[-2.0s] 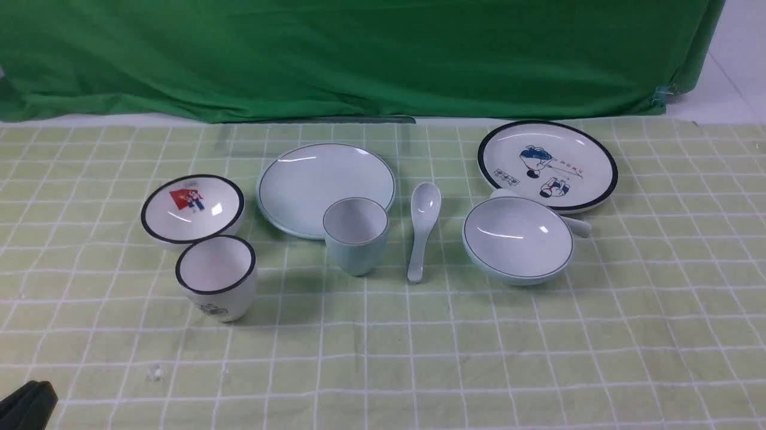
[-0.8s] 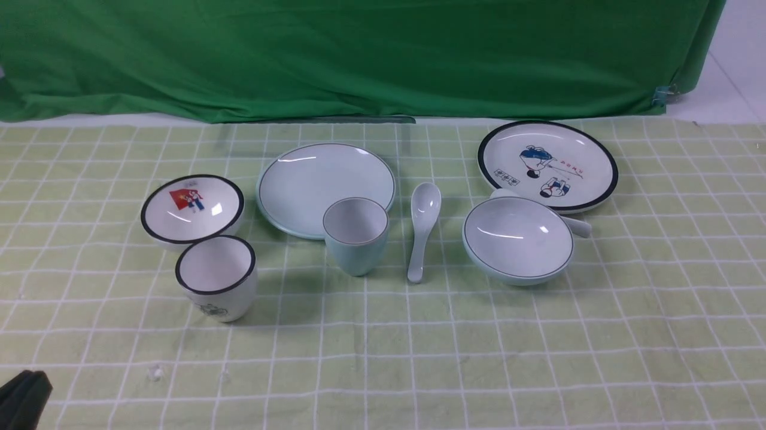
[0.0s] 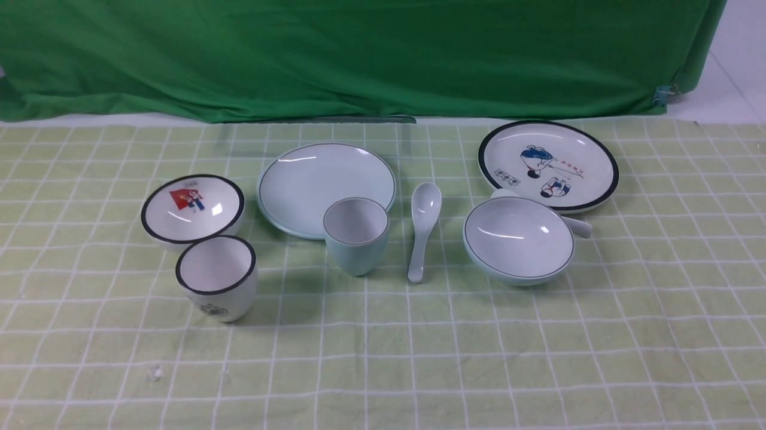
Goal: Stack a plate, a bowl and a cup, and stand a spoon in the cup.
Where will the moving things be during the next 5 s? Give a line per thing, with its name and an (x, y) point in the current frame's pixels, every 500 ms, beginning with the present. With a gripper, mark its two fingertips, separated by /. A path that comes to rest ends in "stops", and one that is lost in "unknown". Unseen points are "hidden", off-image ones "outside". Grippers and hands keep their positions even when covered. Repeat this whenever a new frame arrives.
pale blue plate: (327, 190) (327, 190) (327, 190) (327, 190) (327, 190) (327, 190) (327, 190) (327, 190) (370, 195) (391, 201) (391, 201)
pale blue bowl: (518, 240) (518, 240) (518, 240) (502, 237) (377, 115) (380, 152) (422, 155) (440, 149) (449, 145) (413, 160) (400, 178)
pale blue spoon: (423, 228) (423, 228) (423, 228) (423, 228) (423, 228) (423, 228) (423, 228) (423, 228) (445, 233) (455, 235) (455, 235)
robot's left gripper: outside (56, 87)/(57, 87) (249, 231)/(252, 231) (247, 228)/(254, 230) (249, 215)/(257, 216) (253, 213)/(263, 215) (242, 127)/(252, 129) (257, 145)/(265, 147) (302, 184)/(302, 184) (310, 175)/(310, 175) (312, 156)/(328, 159)
robot's right gripper: outside outside (557, 236)/(590, 227) (538, 226)/(547, 225) (412, 99)/(418, 98) (405, 119)/(411, 118) (454, 134)/(459, 133) (467, 129)/(472, 128) (477, 127)/(482, 125) (435, 144)/(440, 143) (425, 167)/(435, 166)

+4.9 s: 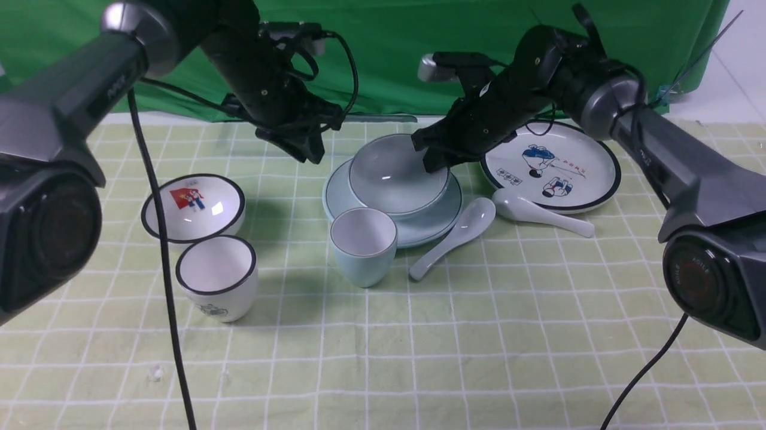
pale blue cup: (364, 246) (364, 246) (380, 192) (392, 151) (385, 167) (393, 171) (402, 166) stops
robot's left gripper: (312, 156)/(321, 157) (330, 179)/(361, 188) (351, 240)/(355, 241) (383, 132)/(385, 133) (369, 164)/(371, 165) (384, 155)/(386, 155) (369, 155)/(389, 159) (340, 36)/(370, 43) (210, 183)/(235, 193) (167, 267)/(191, 278) (165, 263)/(189, 275)
robot's right gripper: (427, 164)/(433, 163) (424, 152)/(450, 147) (442, 118)/(469, 111) (484, 137)/(511, 125) (491, 137)/(519, 124) (491, 137)/(519, 124) (474, 126)/(502, 116) (512, 229)/(525, 202) (398, 285)/(399, 280) (398, 263)/(399, 262) (481, 272)/(482, 271)

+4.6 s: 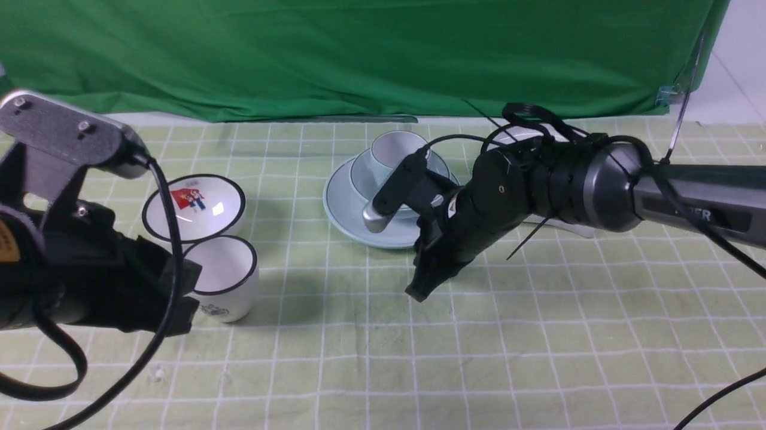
pale blue spoon: hidden hidden (488, 239) (488, 238) (488, 237) (488, 237) (488, 237) hidden hidden (381, 119) (386, 124)
robot's left gripper: (165, 265)/(189, 277) (166, 264)/(190, 277) (179, 270)/(179, 270) (180, 274)/(180, 274) (200, 281)/(200, 281) (204, 289)/(204, 290) (213, 291)/(213, 291) (219, 292)/(219, 292) (219, 295)/(219, 295) (220, 287)/(220, 287) (220, 285)/(221, 285)
robot's right gripper: (417, 265)/(418, 264) (488, 260)/(489, 259) (535, 279)/(537, 271) (511, 280)/(490, 239) (509, 280)/(490, 249) (512, 258)/(496, 227) (504, 277)/(484, 249) (470, 271)/(457, 252) (448, 276)/(445, 270) (372, 115)/(377, 112) (378, 65)/(384, 63)

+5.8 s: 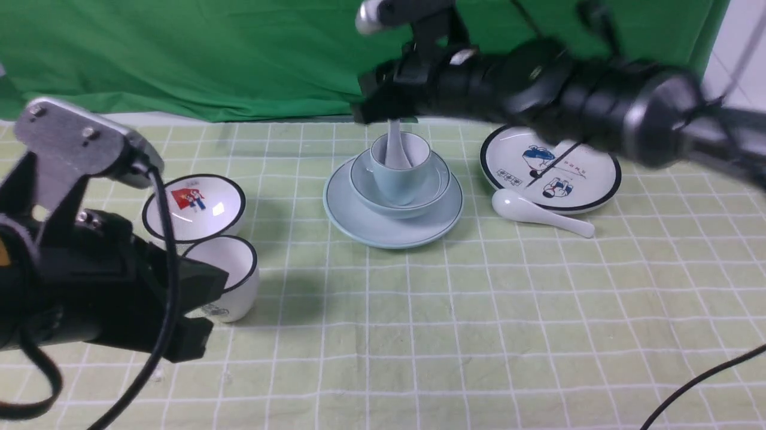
robot's left gripper: (216, 284)/(216, 284) (142, 197)/(142, 197) (93, 163)/(93, 164) (89, 162)/(90, 162) (87, 161)/(87, 161) (85, 159)/(85, 160) (85, 159)/(85, 160) (85, 159)/(86, 160) outside outside (13, 400)/(15, 400)
robot's right gripper: (364, 77)/(382, 68) (614, 67)/(616, 66) outside (674, 337)/(680, 333) (696, 388)/(709, 381) outside outside outside outside outside outside

